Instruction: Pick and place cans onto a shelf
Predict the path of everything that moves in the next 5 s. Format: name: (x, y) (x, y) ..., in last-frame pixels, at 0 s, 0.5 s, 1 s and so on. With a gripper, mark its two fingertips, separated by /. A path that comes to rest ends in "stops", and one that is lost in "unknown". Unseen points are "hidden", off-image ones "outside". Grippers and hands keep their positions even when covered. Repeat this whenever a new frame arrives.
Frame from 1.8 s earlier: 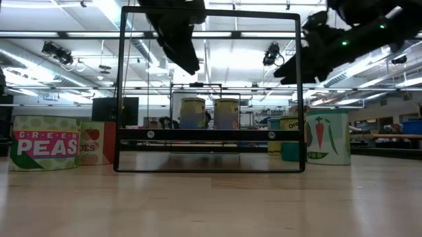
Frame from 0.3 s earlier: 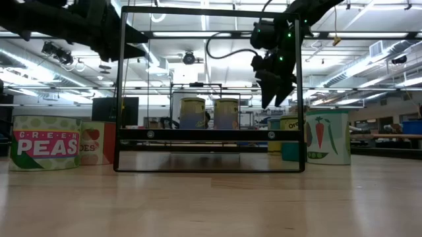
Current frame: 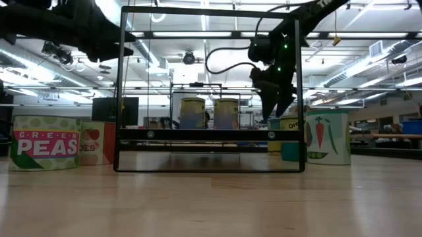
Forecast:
yellow and blue oats can: (279, 136) (280, 136) (281, 136) (274, 122) (258, 99) (247, 103) (236, 107) (227, 111) (225, 112) (226, 112) (229, 113)
robot's left gripper: (134, 52)/(136, 39) (124, 49)/(125, 36) stops
robot's right gripper: (264, 119)/(277, 118) (270, 126)/(284, 126) (273, 129)/(287, 128) (267, 111)/(277, 112) (257, 87)/(259, 92) (230, 84)/(229, 90) (230, 100)/(227, 102) (238, 99)/(237, 94) (235, 96)/(236, 91) (210, 90)/(211, 79) (212, 92)/(215, 81)

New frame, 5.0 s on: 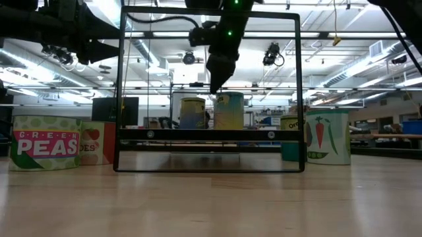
yellow and blue oats can: (229, 113) (229, 113) (229, 113) (229, 113) (225, 113) (214, 113) (209, 113) (208, 113) (199, 113) stops
robot's right gripper: (212, 92)/(215, 81) (230, 78)/(235, 70) (255, 104)/(267, 101) (264, 113)/(277, 110) (230, 103)/(244, 103) (234, 99)/(244, 90) (220, 92)/(230, 84) (229, 104)/(234, 91) (216, 110)/(221, 93) (235, 99)/(239, 84) (266, 119)/(279, 112)

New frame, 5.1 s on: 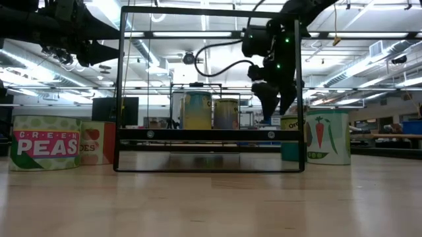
yellow and green oranges can: (294, 136) (296, 136) (291, 129) (275, 110) (260, 91) (245, 97) (234, 108) (233, 110) (230, 112) stops
robot's right gripper: (266, 120)/(281, 115) (281, 124)/(301, 123) (291, 136)/(311, 133) (291, 136)/(307, 134) (258, 94)/(267, 98) (233, 86)/(235, 89) (235, 109)/(232, 108) (242, 102)/(240, 100) (242, 99)/(243, 89) (240, 90)/(242, 81) (224, 94)/(228, 83)

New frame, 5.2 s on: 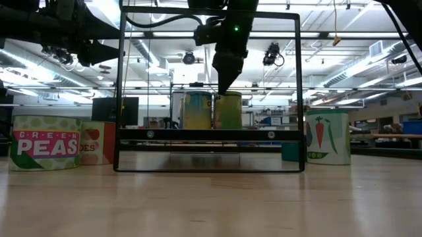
robot's left gripper: (125, 54)/(125, 36) (125, 54)/(125, 36) (125, 56)/(125, 39) (125, 69)/(132, 57) (125, 69)/(132, 58) (125, 69)/(132, 58) (125, 70)/(132, 58) (125, 70)/(132, 58) (124, 73)/(131, 62) stops
robot's right gripper: (221, 93)/(225, 82) (220, 93)/(224, 81) (232, 79)/(237, 67) (244, 93)/(255, 84) (240, 107)/(253, 101) (236, 106)/(250, 101) (247, 104)/(260, 100) (245, 103)/(259, 99) (272, 98)/(281, 94) (292, 113)/(302, 112) (276, 111)/(288, 113)

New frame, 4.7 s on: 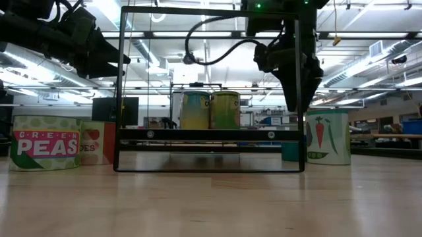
green peas can: (45, 143) (45, 143) (45, 143) (45, 143) (48, 143) (51, 143) (53, 143) (28, 130) (88, 88) (165, 90) (185, 107)
black metal shelf rack: (209, 90) (209, 90) (209, 90) (209, 90) (212, 90) (215, 90) (218, 90) stops
robot's left gripper: (125, 73)/(130, 61) (128, 71)/(126, 56) (125, 71)/(113, 42) (55, 107)/(54, 84) outside outside (46, 143)/(63, 149) (30, 139)/(30, 145) (74, 89)/(70, 80) (176, 92)/(164, 93) (192, 110)/(176, 115)
robot's right gripper: (292, 111)/(303, 112) (280, 106)/(290, 107) (266, 80)/(271, 80) (258, 68)/(265, 68) (264, 63)/(269, 64) (261, 52)/(266, 55) (262, 58)/(267, 60) (261, 57)/(266, 59) (261, 57)/(266, 59) (262, 59)/(267, 61) (263, 60)/(268, 63)

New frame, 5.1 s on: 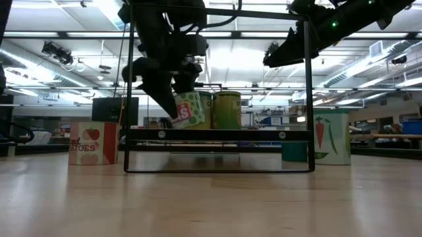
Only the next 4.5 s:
green peas can: (187, 110) (191, 109) (190, 109) (188, 118) (190, 118) stops
red and white tomatoes can: (93, 143) (93, 143) (93, 143) (93, 143) (93, 143) (93, 143) (93, 143) (93, 143) (93, 143) (100, 135)
robot's left gripper: (193, 111)/(177, 116) (195, 109)/(182, 115) (193, 110)/(183, 114) (185, 109)/(174, 114) (178, 107)/(171, 110) (123, 109)/(106, 107) (72, 115)/(29, 118) (69, 118)/(44, 115) (98, 135)/(92, 132) (103, 146)/(95, 147)

